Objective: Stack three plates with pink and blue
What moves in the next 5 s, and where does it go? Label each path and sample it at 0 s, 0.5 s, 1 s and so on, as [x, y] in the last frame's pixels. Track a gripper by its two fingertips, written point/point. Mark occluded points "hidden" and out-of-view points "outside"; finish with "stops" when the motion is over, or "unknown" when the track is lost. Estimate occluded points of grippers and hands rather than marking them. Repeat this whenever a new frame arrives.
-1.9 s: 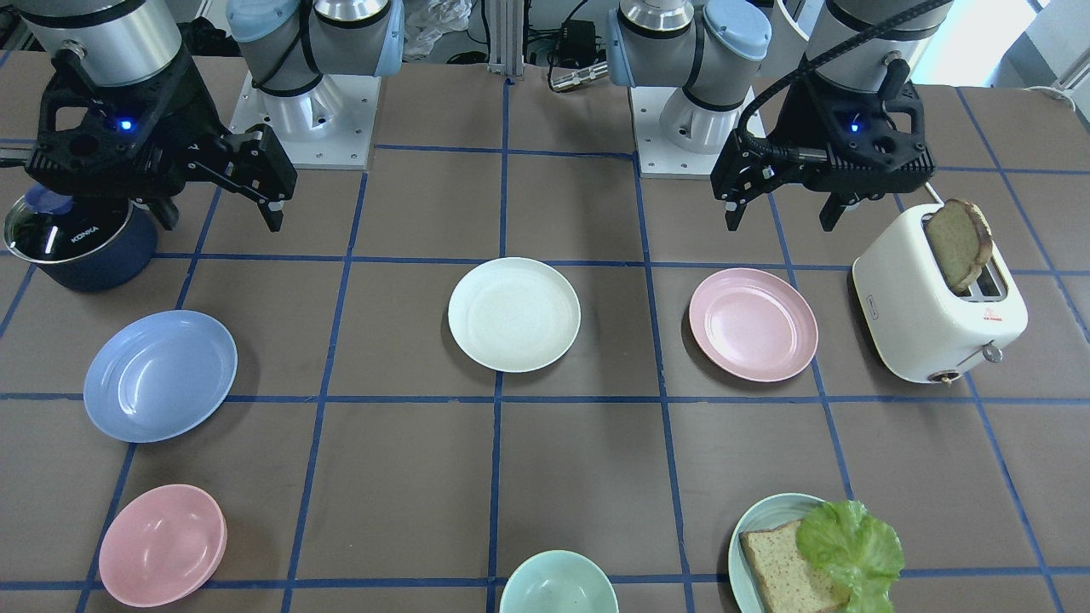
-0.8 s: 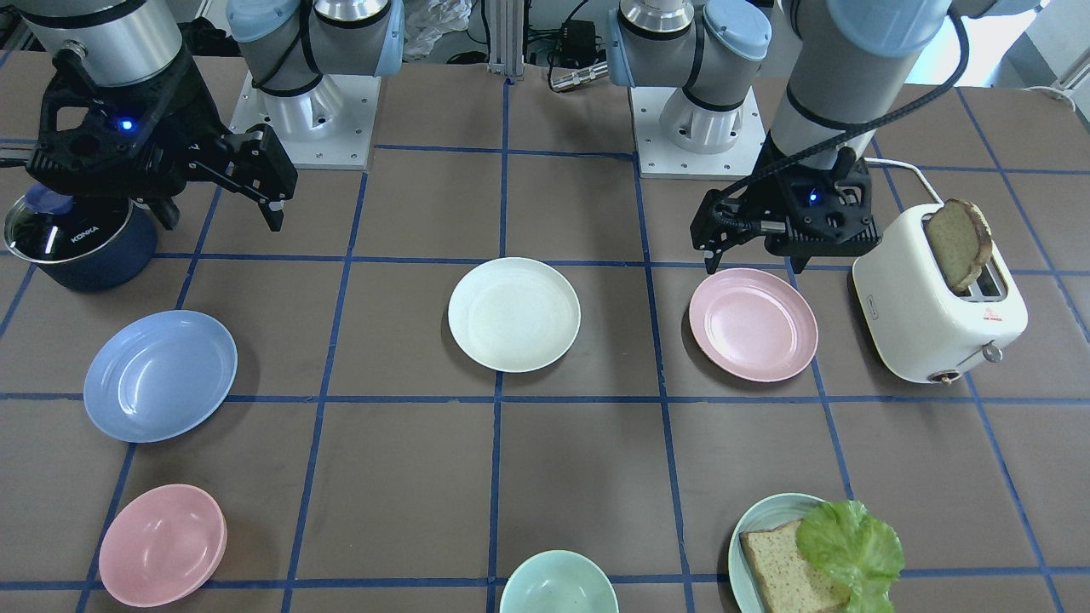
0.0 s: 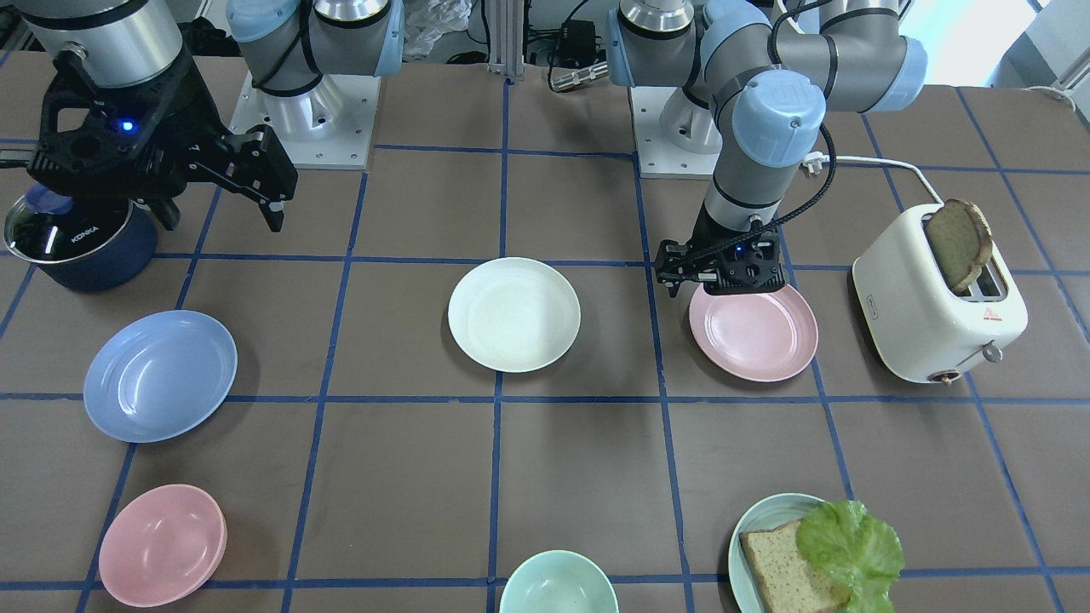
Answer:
pink plate: [753, 324] [753, 324] [753, 324] [753, 324] [753, 324] [753, 324] [753, 324] [757, 326] [752, 328] [714, 333] [677, 339]
robot's left gripper: [731, 291]/[672, 294] [719, 291]/[674, 296] [708, 297]/[679, 300] [708, 305]/[678, 304] [704, 313]/[677, 311] [702, 315]/[675, 314] [698, 317]/[678, 316] [692, 317]/[690, 317] [700, 320]/[697, 320] [677, 326]/[675, 326] [612, 318]/[609, 317]

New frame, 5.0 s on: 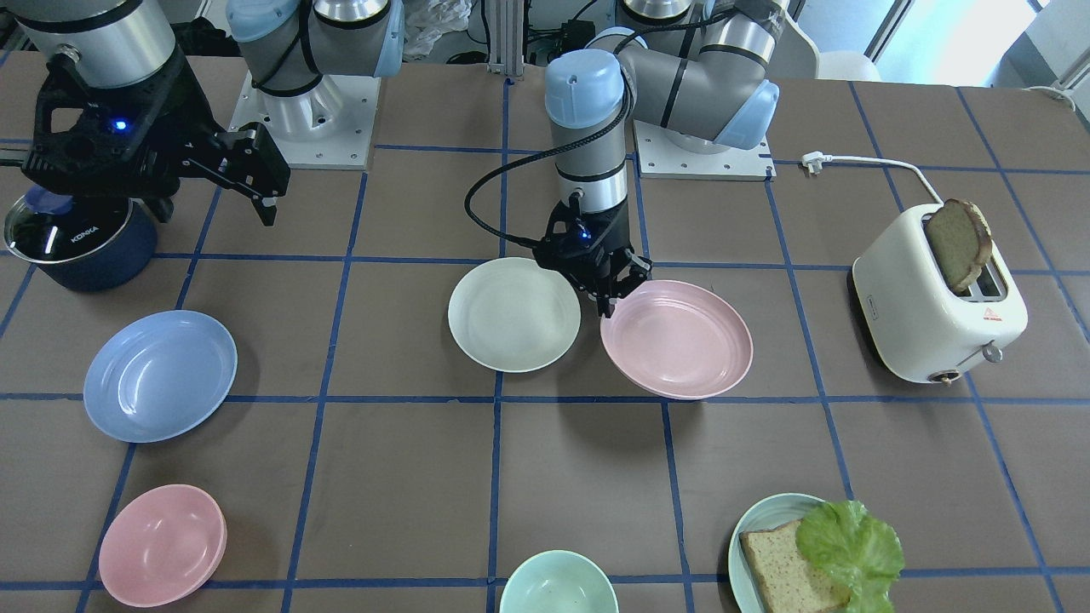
pink plate: [676, 339] [623, 317] [578, 295] [553, 277] [534, 276] [518, 279] [514, 290] [515, 296] [516, 301] [515, 305] [514, 310]
robot's left gripper: [610, 317]/[608, 317] [549, 294]/[547, 294] [514, 278]/[512, 277] [488, 260]/[485, 260] [470, 262]/[468, 262] [451, 275]/[449, 275] [449, 285]/[447, 285] [451, 290]/[449, 290] [452, 294]/[450, 294] [454, 297]/[451, 297] [461, 297]/[441, 297]
robot's right gripper: [268, 217]/[173, 215] [267, 209]/[174, 206] [227, 215]/[136, 208] [214, 221]/[123, 214] [189, 243]/[98, 237] [150, 280]/[62, 288] [104, 327]/[21, 338] [83, 359]/[5, 372] [107, 367]/[39, 379] [115, 373]/[70, 381] [88, 375]/[83, 376]

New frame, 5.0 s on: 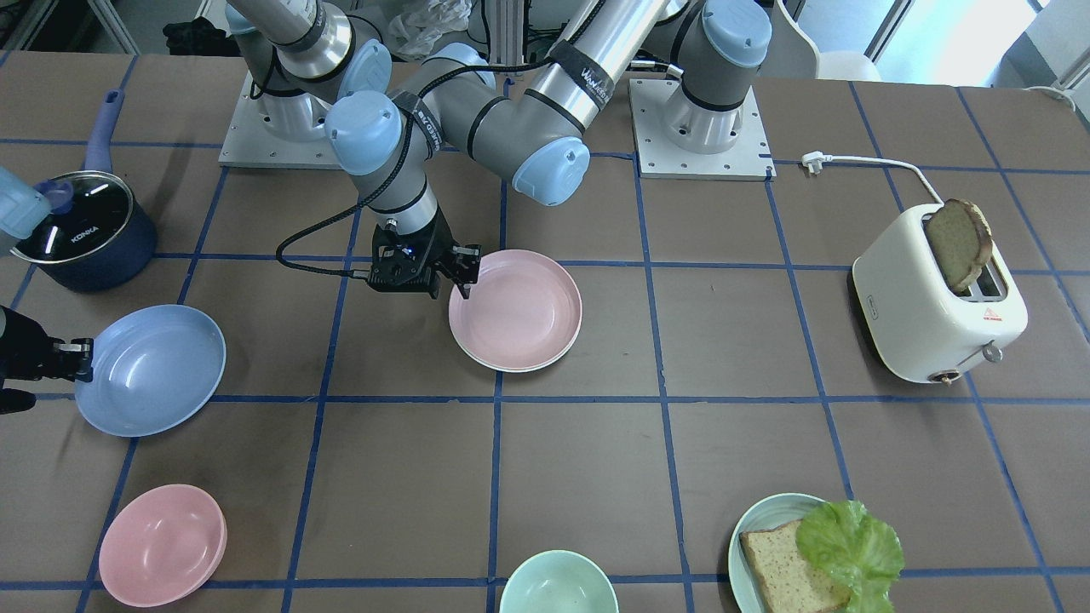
blue plate: [150, 370] [169, 367] [237, 357] [336, 342] [430, 326] [490, 303] [513, 299] [514, 308] stops
robot's left gripper: [462, 297]/[440, 297] [465, 285]/[403, 284] [479, 264]/[410, 263] [560, 272]/[487, 271] [640, 283]/[562, 277] [680, 278]/[600, 270] [707, 247]/[626, 237] [721, 225]/[639, 216] [726, 225]/[644, 215] [727, 226]/[646, 217] [726, 211]/[645, 202]
robot's right gripper: [88, 375]/[83, 376] [89, 374]/[85, 375] [132, 360]/[129, 361] [227, 338]/[223, 339] [369, 320]/[366, 321] [435, 297]/[432, 298] [449, 290]/[446, 290] [454, 297]/[415, 301] [418, 283]/[340, 287] [328, 221]/[236, 220] [301, 190]/[210, 191]

